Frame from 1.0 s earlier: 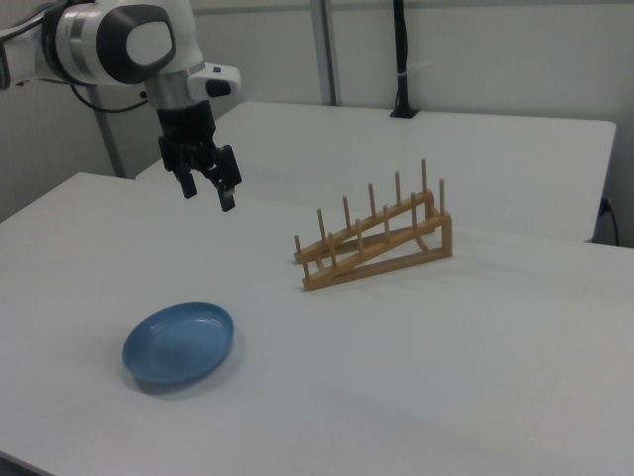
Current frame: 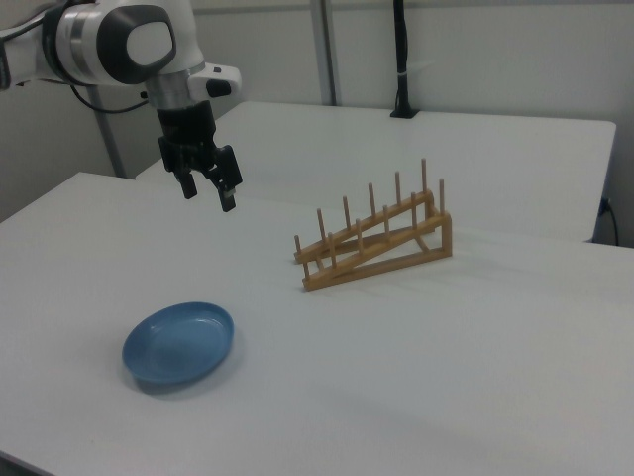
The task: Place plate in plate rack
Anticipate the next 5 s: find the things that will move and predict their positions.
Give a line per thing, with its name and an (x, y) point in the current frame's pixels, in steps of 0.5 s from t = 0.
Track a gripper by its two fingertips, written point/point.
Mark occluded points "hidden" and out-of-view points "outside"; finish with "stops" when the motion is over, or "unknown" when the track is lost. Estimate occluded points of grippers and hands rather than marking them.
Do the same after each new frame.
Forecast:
blue plate: (178, 343) (178, 343) (178, 343) (178, 343) (181, 339) (191, 323) (213, 289) (260, 222) (304, 169) (338, 156) (343, 167)
gripper: (229, 208)/(194, 197) (239, 220)/(199, 213) (266, 270)/(227, 268) (248, 319)/(215, 321) (237, 341)/(221, 342) (234, 333)/(230, 333) (251, 268)/(249, 269) (278, 196)/(276, 196) (333, 144)/(331, 145) (358, 136)/(356, 137) (359, 164)/(358, 165)

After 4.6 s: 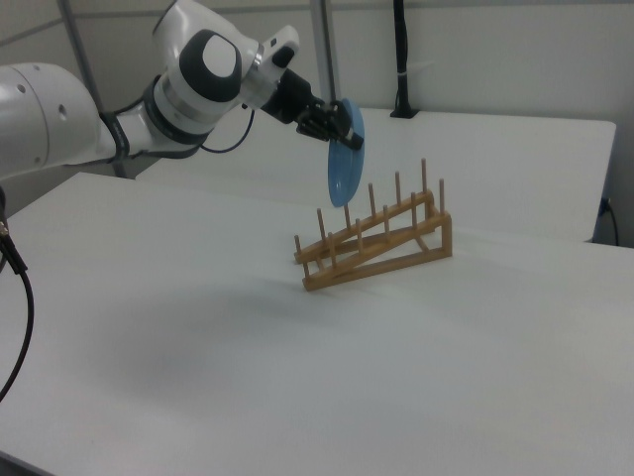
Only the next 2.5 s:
blue plate: (346, 153) (342, 172) (339, 191) (340, 201) (342, 211) (342, 212)
gripper: (360, 144)/(359, 144) (357, 168)/(356, 168) (355, 177)/(354, 178) (352, 171)/(333, 181) (338, 158)/(310, 165) (285, 178)/(257, 171)

